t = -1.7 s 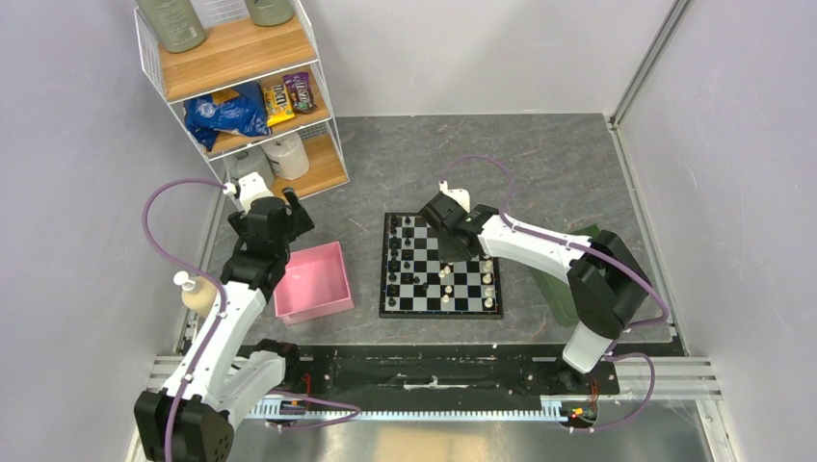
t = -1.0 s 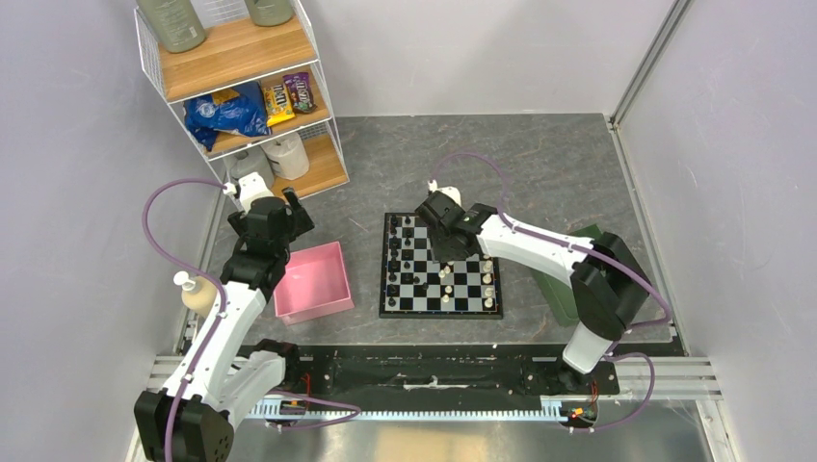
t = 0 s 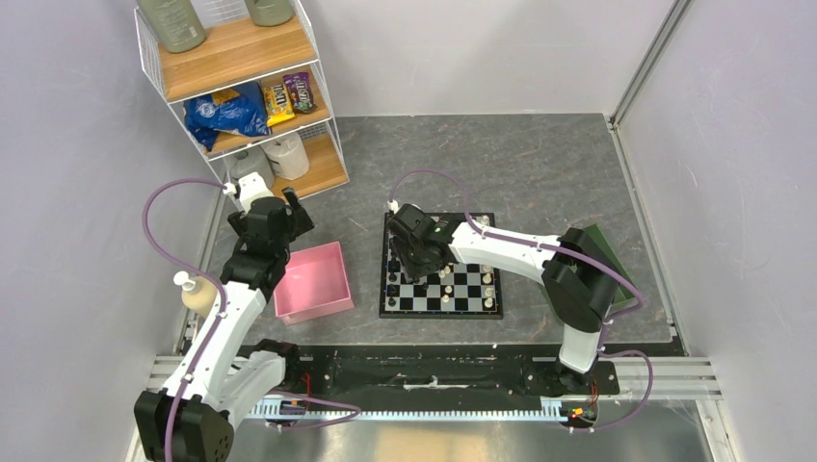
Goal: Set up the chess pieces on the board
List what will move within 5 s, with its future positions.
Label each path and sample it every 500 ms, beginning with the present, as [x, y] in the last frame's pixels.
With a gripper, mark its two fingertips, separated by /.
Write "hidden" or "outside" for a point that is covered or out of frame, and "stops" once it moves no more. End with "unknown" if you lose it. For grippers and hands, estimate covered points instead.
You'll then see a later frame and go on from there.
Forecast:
robot's right gripper: [408, 278]/[417, 274] [412, 277]/[419, 275] [413, 277]/[418, 274] [414, 278]/[418, 276] [414, 277]/[415, 276] [408, 282]/[409, 281] [409, 287]/[410, 287] [405, 287]/[408, 286] [407, 285]/[415, 281] [420, 283]/[428, 280] [424, 284]/[429, 282]

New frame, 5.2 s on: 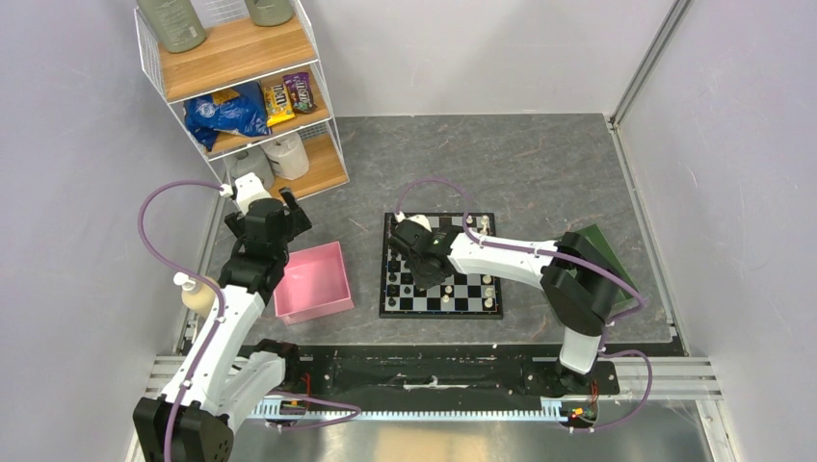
black pawn: [423, 287] hidden hidden hidden hidden [406, 302] stops
robot's right gripper: [426, 284]/[427, 284] [418, 288]/[419, 287] [407, 304]/[407, 303] [407, 301]/[409, 301] [402, 304]/[410, 300] [424, 270]/[435, 266] [448, 259]/[458, 258] [446, 259]/[456, 258] [449, 259]/[456, 258] [451, 258]/[452, 258] [461, 246]/[461, 246]

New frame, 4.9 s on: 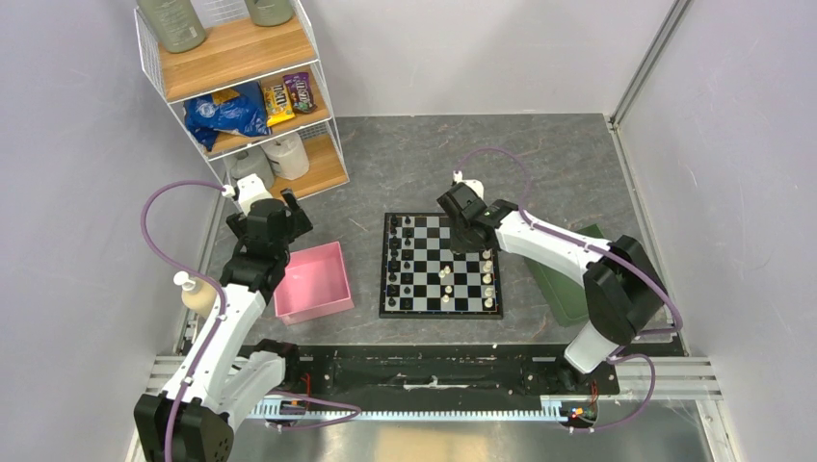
robot's left gripper: [262, 229]/[296, 212] [262, 229]/[296, 212] [262, 229]/[296, 212] [262, 229]/[297, 212] [266, 225]/[300, 209] [281, 196]/[315, 179] [314, 223]/[346, 210] [311, 226]/[344, 213] [302, 223]/[336, 210] [298, 223]/[333, 210] [295, 224]/[330, 212]
robot's right gripper: [459, 247]/[459, 247] [475, 248]/[475, 248] [473, 249]/[474, 249] [470, 251]/[476, 251] [459, 243]/[475, 243] [445, 227]/[462, 226] [449, 240]/[467, 240] [446, 260]/[459, 258] [446, 261]/[454, 260] [444, 264]/[452, 263] [443, 266]/[450, 265]

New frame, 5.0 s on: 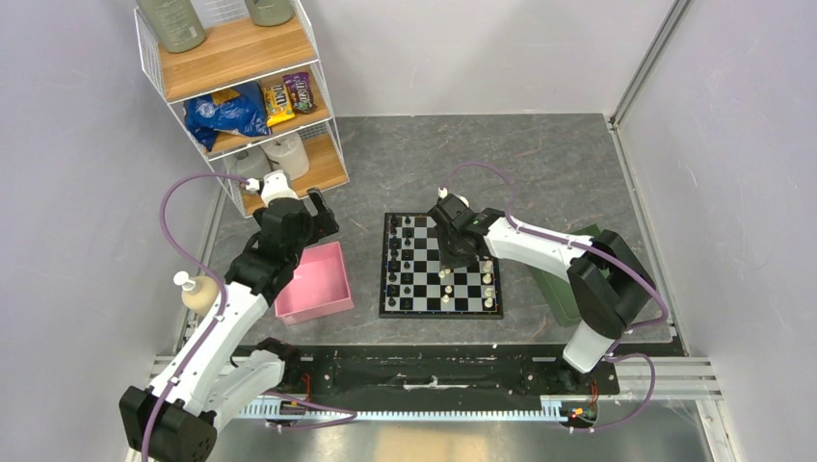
white pawn: [447, 269] hidden hidden hidden hidden [472, 267] [473, 267] [474, 267] [474, 267] hidden hidden
robot's right gripper: [443, 266]/[450, 265] [444, 267]/[448, 266] [450, 264]/[451, 263] [470, 265]/[471, 264] [472, 262]/[474, 262] [471, 262]/[474, 262] [473, 262]/[476, 262] [469, 262]/[477, 262] [456, 263]/[468, 262] [432, 281]/[444, 278] [433, 273]/[447, 270]

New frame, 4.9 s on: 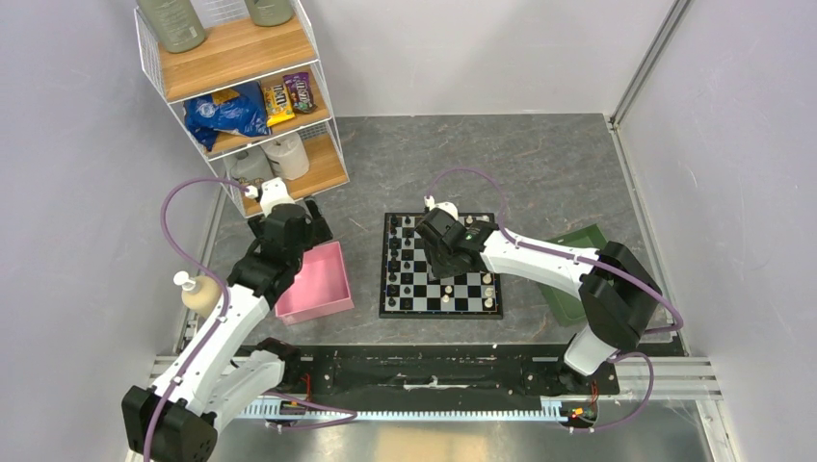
robot's right gripper: [433, 273]/[447, 270] [435, 271]/[446, 268] [440, 268]/[447, 267] [438, 272]/[443, 271] [449, 271]/[450, 271] [473, 276]/[475, 275] [475, 274]/[477, 273] [471, 275]/[479, 275] [458, 272]/[469, 271] [441, 290]/[453, 287] [445, 286]/[451, 285]

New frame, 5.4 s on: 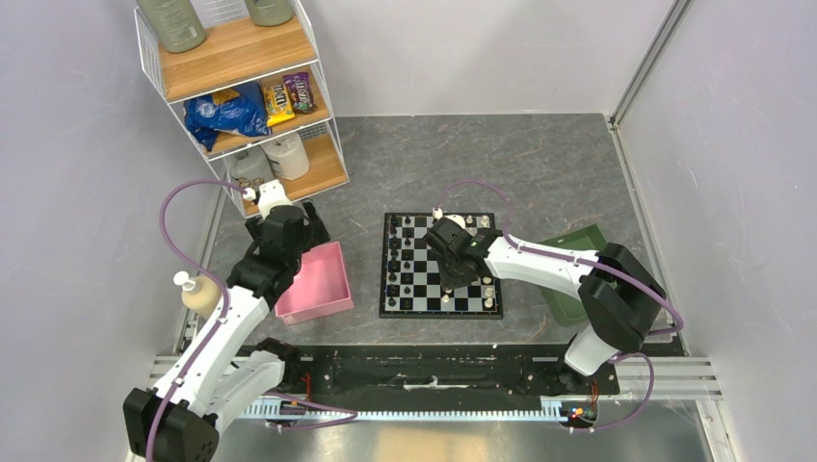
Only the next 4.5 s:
white pawn: [448, 290] hidden hidden hidden hidden hidden hidden [474, 291] stops
robot's right gripper: [446, 286]/[449, 285] [453, 280]/[454, 279] [473, 285]/[475, 285] [475, 285]/[477, 285] [474, 285]/[476, 285] [473, 287]/[477, 287] [472, 288]/[479, 288] [459, 281]/[479, 278] [442, 282]/[466, 277] [432, 290]/[458, 283]

